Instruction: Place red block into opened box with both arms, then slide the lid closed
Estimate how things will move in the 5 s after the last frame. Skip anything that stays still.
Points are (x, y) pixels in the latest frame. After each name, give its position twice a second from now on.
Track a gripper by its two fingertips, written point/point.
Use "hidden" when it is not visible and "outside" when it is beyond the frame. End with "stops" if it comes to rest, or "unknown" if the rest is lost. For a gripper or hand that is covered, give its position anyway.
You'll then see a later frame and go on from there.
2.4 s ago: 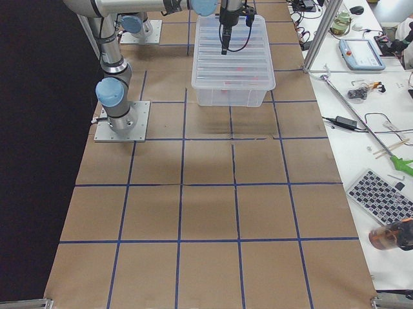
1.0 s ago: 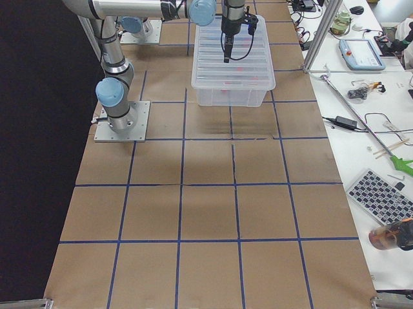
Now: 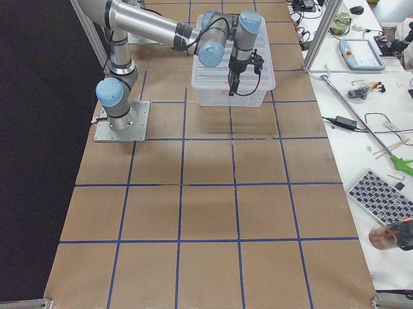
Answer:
clear plastic lid: (233, 52) (233, 52) (233, 52) (233, 53) (233, 58) (233, 62) (233, 67) (233, 72) (233, 77) (234, 82) (234, 83)
robot's right gripper: (232, 81)/(231, 95) (227, 85)/(227, 98) (226, 86)/(226, 99) (227, 88)/(228, 102) (228, 94)/(230, 108) (228, 99)/(230, 114) (229, 104)/(231, 118) (229, 111)/(232, 126) (227, 118)/(231, 133) (227, 123)/(230, 138) (227, 123)/(231, 138)

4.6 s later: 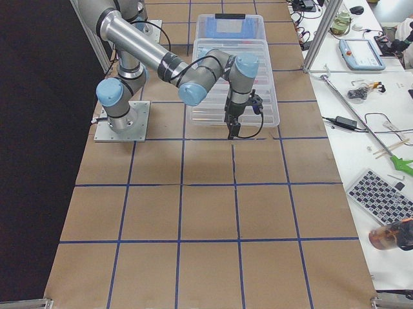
robot's left gripper: outside outside outside outside (233, 5)/(220, 6) (231, 17)/(219, 17) (230, 23)/(218, 23) (228, 26)/(219, 25) (228, 24)/(223, 23) (231, 11)/(226, 11) (233, 1)/(228, 1)
robot's right gripper: (227, 123)/(230, 139) (228, 122)/(231, 138) (235, 104)/(237, 118) (236, 62)/(234, 74) (232, 40)/(228, 52) stops

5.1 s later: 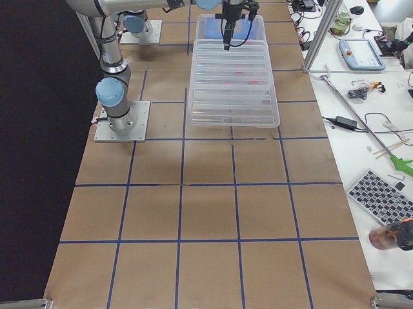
robot's left gripper: (233, 1)/(227, 1) (232, 15)/(226, 14) (231, 29)/(225, 28) (230, 40)/(224, 40) (231, 45)/(226, 45) (232, 48)/(227, 48) (237, 39)/(224, 39) (234, 15)/(220, 13) outside outside outside
robot's right gripper: (230, 38)/(227, 50) (230, 38)/(226, 50) (230, 38)/(226, 50) (229, 38)/(227, 51) (228, 38)/(228, 50) (228, 38)/(228, 50) (228, 39)/(228, 51) (228, 40)/(227, 53) (230, 46)/(228, 59) (232, 63)/(231, 78) (229, 85)/(229, 101)

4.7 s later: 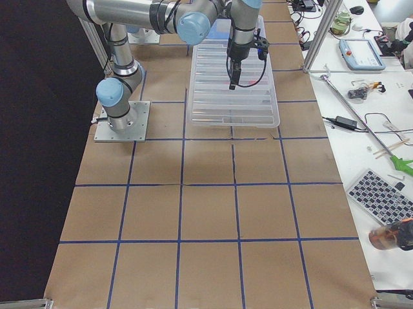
clear plastic lid: (234, 83) (234, 83) (234, 83) (234, 83) (234, 83) (234, 83) (234, 82) (234, 79) (234, 74) (234, 70) (233, 68)
robot's right gripper: (232, 73)/(231, 88) (226, 97)/(226, 114) (220, 122)/(220, 139) (218, 132)/(218, 149) (219, 134)/(216, 149) (217, 133)/(213, 149) (215, 130)/(211, 146) (217, 124)/(214, 140) (219, 119)/(217, 135) (221, 113)/(220, 128) (221, 108)/(219, 123)

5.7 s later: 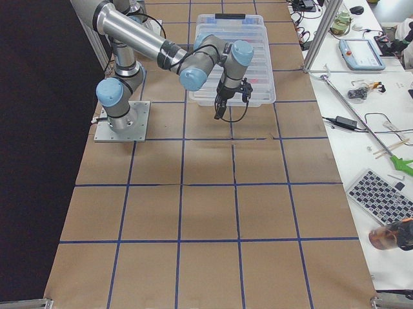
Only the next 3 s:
clear plastic lid: (232, 64) (232, 61) (233, 58) (233, 55) stops
robot's right gripper: (218, 103)/(216, 118) (219, 100)/(217, 114) (220, 95)/(218, 110) (220, 92)/(218, 106) (221, 90)/(219, 104) (229, 84)/(228, 98) (234, 61)/(233, 75)

